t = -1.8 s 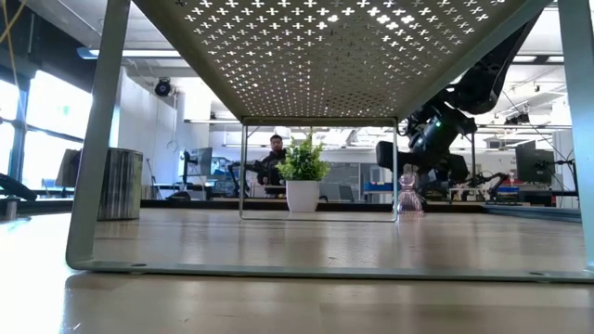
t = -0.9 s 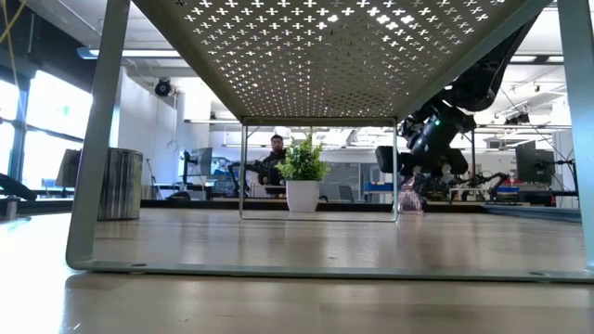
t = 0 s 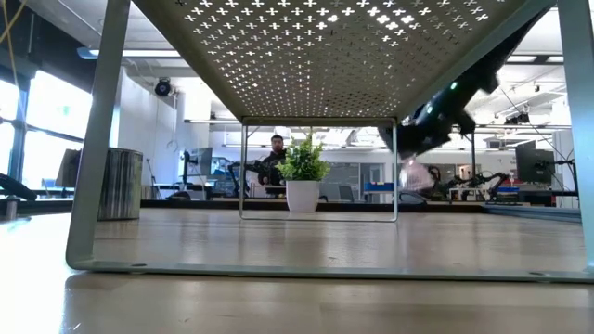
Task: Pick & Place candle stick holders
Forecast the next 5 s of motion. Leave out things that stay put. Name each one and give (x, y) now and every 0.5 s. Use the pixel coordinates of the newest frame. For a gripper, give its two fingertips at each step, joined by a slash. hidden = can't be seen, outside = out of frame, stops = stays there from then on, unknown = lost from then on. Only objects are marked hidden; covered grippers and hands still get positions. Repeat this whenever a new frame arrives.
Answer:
pink ribbed glass candle holder: (414, 171) (418, 144) (421, 123) hidden hidden hidden hidden hidden hidden hidden hidden
robot's left gripper: (183, 9)/outside (184, 9)/outside outside outside outside outside outside outside outside outside outside
robot's right gripper: (398, 166)/(407, 164) (405, 133)/(414, 132) (406, 127)/(416, 125) (418, 77)/(427, 78) (415, 35)/(422, 40) outside outside outside outside outside outside

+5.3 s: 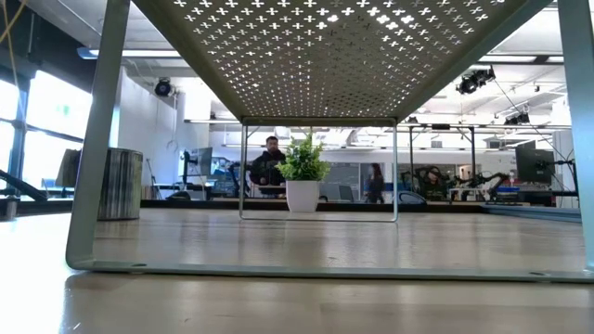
robot's left gripper: outside outside outside outside outside outside outside outside outside outside (165, 13)/outside

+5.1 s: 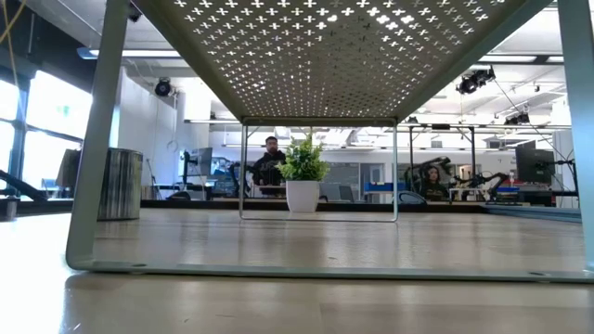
robot's left gripper: (171, 1)/outside outside (270, 16)/outside (299, 51)/(277, 5) (306, 61)/(286, 15) (307, 58)/(286, 10) (308, 31)/outside outside outside outside outside

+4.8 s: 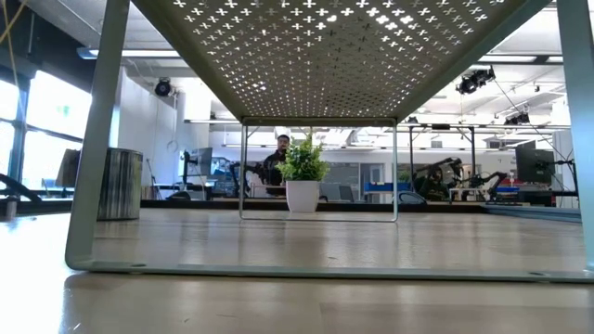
robot's left gripper: outside outside outside outside outside outside outside outside (115, 17)/outside (133, 52)/(132, 28) (137, 114)/(131, 89)

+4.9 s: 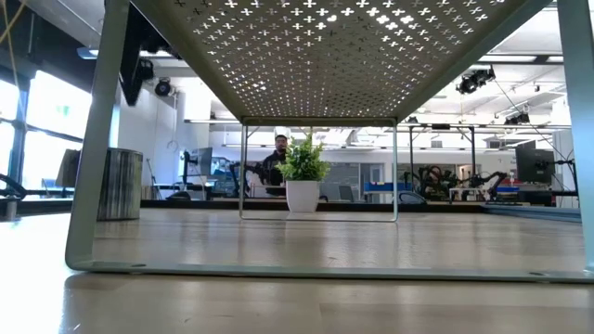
robot's left gripper: (132, 104)/(128, 82) (127, 140)/(120, 119) (125, 152)/(118, 133) (126, 155)/(120, 133) (126, 155)/(113, 133) (125, 154)/(106, 138) (127, 154)/(109, 137) (126, 151)/(99, 138) (128, 150)/(101, 139) (112, 173)/(80, 166) (127, 179)/(97, 172)

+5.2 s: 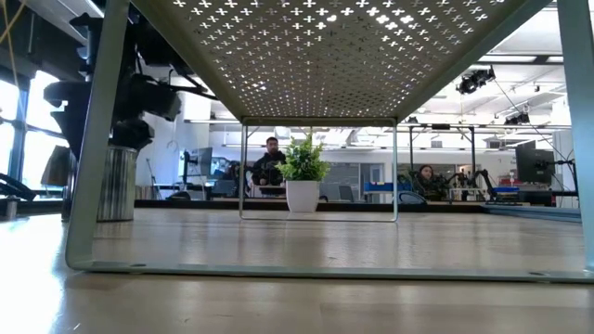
silver ribbed cylindrical candle holder: (99, 184) (99, 184) (99, 184) (95, 184) (95, 184) (95, 184) (95, 184) (96, 184) (97, 176) (98, 152) (101, 122)
robot's left gripper: (124, 181)/(93, 174) (125, 180)/(94, 174) (146, 179)/(120, 172) (123, 181)/(94, 173) (122, 181)/(93, 173) (121, 181)/(93, 173) (119, 181)/(93, 173) (119, 180)/(99, 176) (120, 178)/(102, 176) (127, 140)/(107, 133) (127, 119)/(106, 111)

